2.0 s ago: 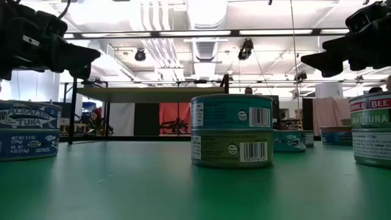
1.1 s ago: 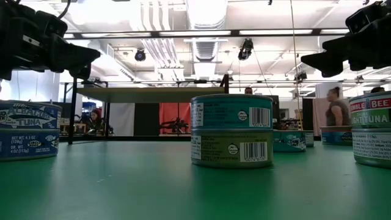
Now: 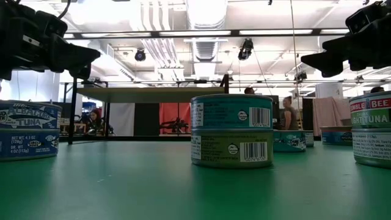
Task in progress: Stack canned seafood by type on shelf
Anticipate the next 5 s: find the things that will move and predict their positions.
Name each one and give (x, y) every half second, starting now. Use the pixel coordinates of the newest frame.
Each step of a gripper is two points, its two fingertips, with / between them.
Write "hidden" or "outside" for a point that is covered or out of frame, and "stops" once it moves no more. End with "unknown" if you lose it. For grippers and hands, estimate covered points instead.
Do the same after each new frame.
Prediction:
robot's left gripper: (99, 55)/(98, 55) (99, 55)/(98, 54) (107, 38)/(107, 38) (104, 27)/(103, 26) (106, 24)/(105, 23) (115, 10)/(115, 9) (134, 19)/(133, 18) (134, 39)/(134, 38) (137, 45)/(137, 45) (141, 41)/(141, 41) (150, 32)/(150, 32)
robot's right gripper: (322, 58)/(301, 69) (322, 61)/(301, 66) (322, 61)/(301, 66) (319, 33)/(300, 56) (320, 19)/(300, 46) (297, 34)/(293, 50) (270, 40)/(277, 50) (273, 65)/(284, 73) (278, 66)/(286, 75) (263, 51)/(272, 64) (267, 73)/(281, 83)

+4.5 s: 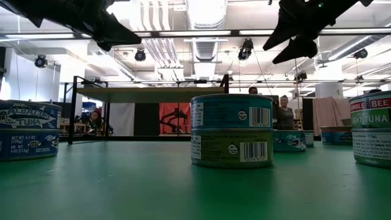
robot's left gripper: (141, 41)/(141, 41) (150, 32)/(150, 32) (151, 30)/(152, 30) (152, 30)/(152, 29) (152, 30)/(152, 29) (152, 29)/(151, 28) (149, 26)/(149, 25) (151, 38)/(151, 37) (159, 51)/(159, 51) (163, 55)/(163, 55) (163, 53)/(163, 53)
robot's right gripper: (263, 51)/(272, 64) (267, 73)/(281, 83) (293, 114)/(295, 114) (302, 130)/(302, 130) (285, 131)/(285, 131) (302, 121)/(302, 121) (294, 139)/(294, 139) (270, 142)/(270, 142) (247, 122)/(248, 122) (236, 138)/(236, 138) (225, 118)/(225, 118)

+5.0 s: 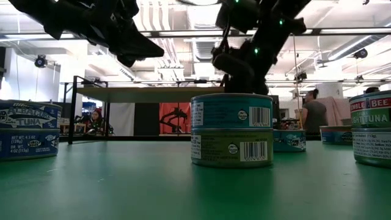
robot's left gripper: (163, 53)/(163, 53) (160, 40)/(160, 40) (159, 43)/(159, 43) (158, 46)/(158, 46) stops
robot's right gripper: (225, 118)/(225, 118) (239, 120)/(239, 120) (229, 121)/(233, 123) (222, 134)/(232, 138) (220, 128)/(230, 133) (224, 137)/(230, 141) (227, 139)/(227, 139) (224, 125)/(224, 125) (216, 110)/(216, 110) (224, 121)/(229, 126) (221, 139)/(226, 143)

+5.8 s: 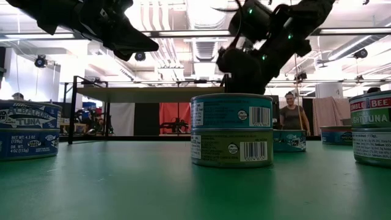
yellowfin tuna can: hidden hidden hidden hidden hidden hidden (195, 141) (203, 141) (209, 141) stops
robot's right gripper: (218, 119)/(218, 119) (222, 116)/(222, 116) (221, 116)/(223, 119) (206, 123)/(214, 121) (219, 134)/(225, 135) (218, 161)/(224, 162) (217, 172)/(217, 172) (213, 128)/(213, 128) (217, 118)/(217, 118) (218, 114)/(229, 126) (197, 107)/(220, 126)

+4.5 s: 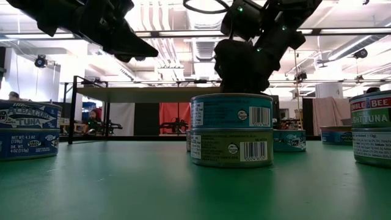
yellowfin tuna can: (209, 141) (209, 141) (209, 141) (209, 141) (204, 141) (195, 141) (192, 141) (196, 141) stops
robot's left gripper: (157, 54)/(157, 54) (158, 55)/(158, 55) (156, 59)/(156, 59) (155, 61)/(155, 61) stops
robot's right gripper: (218, 114)/(229, 126) (197, 107)/(220, 126) (196, 105)/(222, 115) (202, 127)/(230, 134) (201, 138)/(226, 147) (208, 145)/(215, 147) (211, 145)/(211, 145) (210, 124)/(210, 124) (210, 121)/(210, 121) (207, 121)/(217, 126) (208, 129)/(218, 134)

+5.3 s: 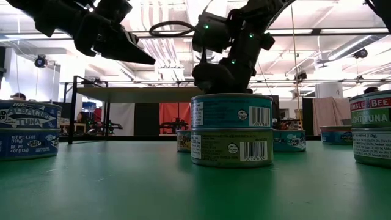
yellowfin tuna can: (200, 141) (198, 141) (196, 141) (194, 141) (194, 141) (195, 141) (199, 141) (197, 137) (195, 136) (196, 134) (201, 126)
robot's left gripper: (154, 62)/(154, 62) (155, 61)/(155, 61) (155, 61)/(155, 61) (155, 61)/(155, 61) (153, 55)/(153, 55) (176, 90)/(176, 90) (185, 132)/(185, 132) (176, 140)/(176, 140) (177, 137)/(177, 137) (177, 137)/(177, 137) (181, 113)/(181, 112)
robot's right gripper: (213, 135)/(218, 137) (212, 135)/(213, 135) (204, 125)/(204, 125) (212, 124)/(212, 124) (220, 112)/(220, 112) (223, 109)/(223, 109) (224, 112)/(226, 114) (216, 107)/(225, 121) (210, 105)/(222, 123) (198, 117)/(207, 135) (210, 114)/(214, 123)

